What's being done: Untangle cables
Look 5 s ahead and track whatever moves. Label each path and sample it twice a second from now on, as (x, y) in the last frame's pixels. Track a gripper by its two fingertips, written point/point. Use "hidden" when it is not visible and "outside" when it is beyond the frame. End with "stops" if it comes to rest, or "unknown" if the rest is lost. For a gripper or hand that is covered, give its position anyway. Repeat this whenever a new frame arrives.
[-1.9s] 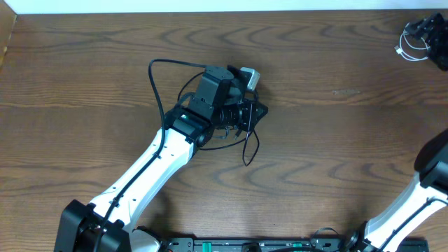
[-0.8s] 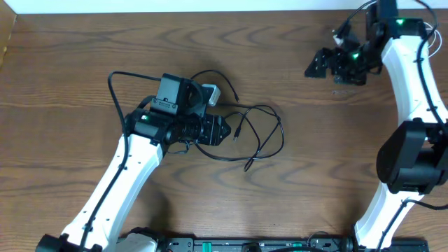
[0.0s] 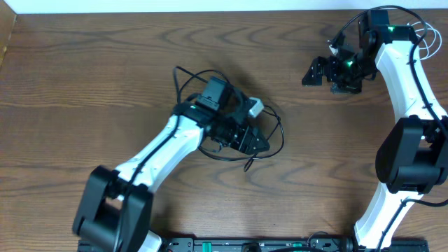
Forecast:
black USB cable: (237, 118) (231, 119) (226, 121) (223, 121) (241, 104) (293, 82) (308, 103) (299, 100) (271, 104) (255, 100) (235, 100)
thin black USB cable: (256, 134) (248, 129) (239, 124) (228, 117) (214, 102) (204, 91) (176, 109) (173, 107) (189, 94) (190, 73) (194, 71)
robot's left gripper: (256, 142)/(269, 148) (257, 127)/(257, 127) (245, 93)/(246, 94) (237, 89)/(238, 89) (201, 75)/(201, 75) (142, 89)/(143, 89) (129, 97)/(130, 96) (114, 100)/(115, 99) (171, 62)/(172, 62) (175, 21)/(176, 22) (166, 7)/(167, 8)
robot's right gripper: (304, 83)/(330, 89) (299, 85)/(326, 90) (272, 85)/(288, 83) (245, 100)/(257, 95) (259, 96)/(259, 96) (371, 74)/(371, 74) (390, 70)/(390, 70) (394, 58)/(394, 58) (330, 63)/(330, 63) (307, 81)/(307, 81) (276, 76)/(276, 76)

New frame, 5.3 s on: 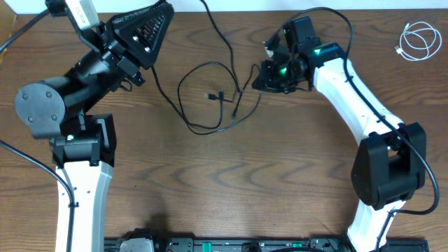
black USB cable: (217, 102) (267, 95) (333, 89) (402, 87) (435, 89) (432, 95) (427, 98) stops
thin black USB cable: (202, 74) (192, 89) (203, 101) (218, 106) (219, 105) (219, 107) (219, 107) (220, 108) (223, 110) (228, 112) (252, 95)
robot's left gripper: (169, 7)/(170, 8) (175, 39)/(176, 39) (204, 56)/(204, 56) (230, 64)/(231, 64) (228, 62)/(229, 62) (227, 64)/(228, 64) (227, 64)/(228, 64) (228, 60)/(229, 61) (235, 54)/(236, 54) (246, 69)/(246, 69) (247, 77)/(250, 75)
robot's right gripper: (254, 85)/(254, 85) (319, 70)/(319, 70) (443, 13)/(443, 13) outside outside outside outside outside (327, 48)/(338, 43) (245, 84)/(248, 70) (248, 63)/(248, 63)

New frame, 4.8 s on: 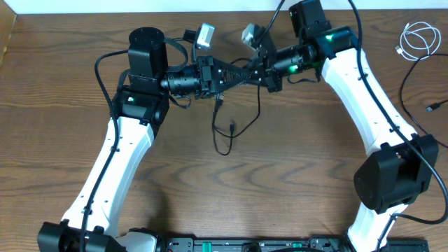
thin black USB cable: (234, 113) (287, 60) (411, 85) (427, 123) (428, 138) (433, 148) (434, 153) stops
robot's left gripper: (248, 75)/(249, 75) (247, 77)/(251, 76) (247, 77)/(251, 76) (247, 76)/(251, 76) (247, 76)/(251, 77) (246, 75)/(251, 75) (226, 79)/(242, 79) (167, 83)/(198, 77) (153, 74)/(189, 68) stops
robot's right gripper: (237, 76)/(237, 76) (305, 22)/(305, 22) outside outside outside outside (392, 31)/(417, 46) (351, 38)/(393, 39) (387, 68)/(446, 67) (384, 123)/(443, 123) (380, 142)/(437, 142)

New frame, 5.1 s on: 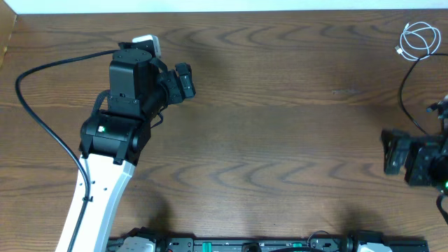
robot's left gripper: (152, 74)/(189, 68) (152, 74)/(189, 68) (152, 74)/(189, 68) (152, 74)/(189, 68) (152, 74)/(189, 68) (152, 74)/(189, 68) (145, 94)/(183, 88) (149, 109)/(185, 112) (136, 128)/(172, 129) (135, 142)/(170, 142) (132, 142)/(167, 142)
robot's right gripper: (384, 129)/(443, 128) (369, 89)/(423, 84) (349, 118)/(389, 120) (336, 137)/(372, 139) stops

